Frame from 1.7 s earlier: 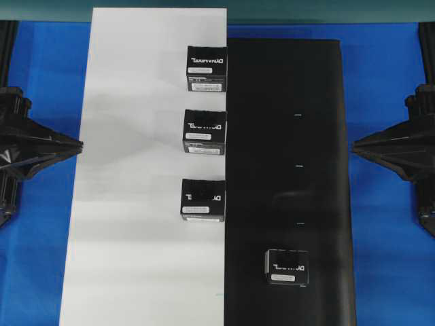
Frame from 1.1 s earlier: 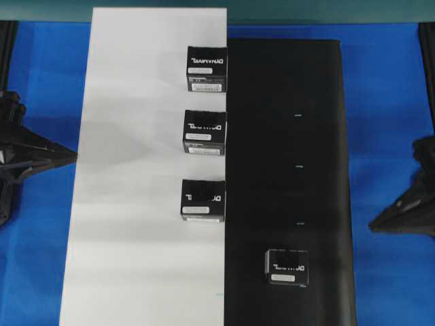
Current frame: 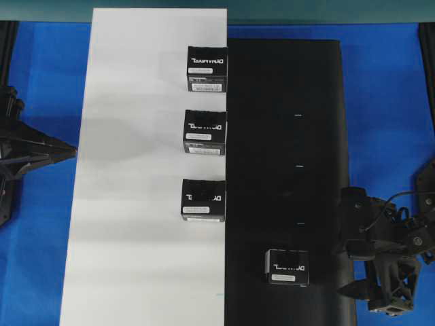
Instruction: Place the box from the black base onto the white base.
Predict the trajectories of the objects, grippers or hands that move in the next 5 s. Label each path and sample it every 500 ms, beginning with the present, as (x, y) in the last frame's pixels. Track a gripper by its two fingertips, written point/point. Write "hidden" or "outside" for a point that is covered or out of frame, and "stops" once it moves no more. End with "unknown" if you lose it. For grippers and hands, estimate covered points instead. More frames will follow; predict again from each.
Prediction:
black Dynamixel box: (287, 267) (287, 267) (287, 267) (287, 267) (287, 267) (287, 267) (285, 265) (282, 263) (282, 262) (282, 261) (284, 257)
robot's right gripper: (339, 300)/(333, 249) (323, 295)/(320, 247) (313, 294)/(310, 247) (321, 296)/(316, 246) (309, 289)/(310, 239) (311, 295)/(310, 244) (301, 293)/(301, 242) (281, 290)/(281, 240) (281, 287)/(282, 237) (279, 280)/(280, 248) (281, 278)/(281, 248)

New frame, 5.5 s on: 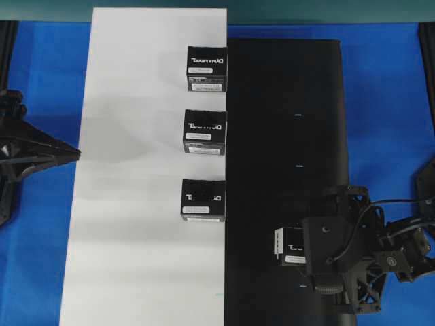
black Dynamixel box: (298, 247) (288, 251) (258, 265) (224, 281) hidden hidden hidden hidden hidden (205, 274) (205, 274)
robot's left gripper: (80, 150)/(79, 150) (79, 148)/(79, 148) (77, 147)/(77, 147) (69, 145)/(69, 145) (63, 152)/(63, 152) (58, 156)/(58, 156) (55, 155)/(55, 155) (55, 153)/(54, 153) (52, 155)/(52, 155) (46, 152)/(46, 152) (45, 152)/(45, 152)
robot's right gripper: (302, 271)/(299, 238) (297, 271)/(293, 240) (268, 290)/(264, 257) (227, 302)/(224, 269) (208, 295)/(207, 263) (207, 298)/(206, 266) (207, 297)/(206, 266) (207, 310)/(205, 251) (207, 303)/(207, 241) (224, 309)/(220, 239) (288, 282)/(279, 216)

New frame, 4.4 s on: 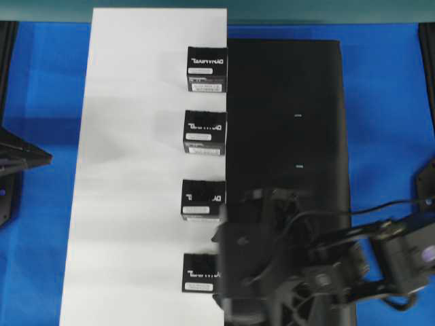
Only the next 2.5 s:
robot's left gripper: (47, 153)/(47, 153) (46, 152)/(45, 152) (49, 152)/(49, 152) (49, 153)/(49, 153) (50, 144)/(50, 144) (50, 144)/(50, 144)
robot's right gripper: (219, 305)/(217, 237) (273, 292)/(264, 224) (342, 256)/(327, 191) (367, 205)/(361, 146) (391, 187)/(387, 129) (392, 179)/(390, 122)

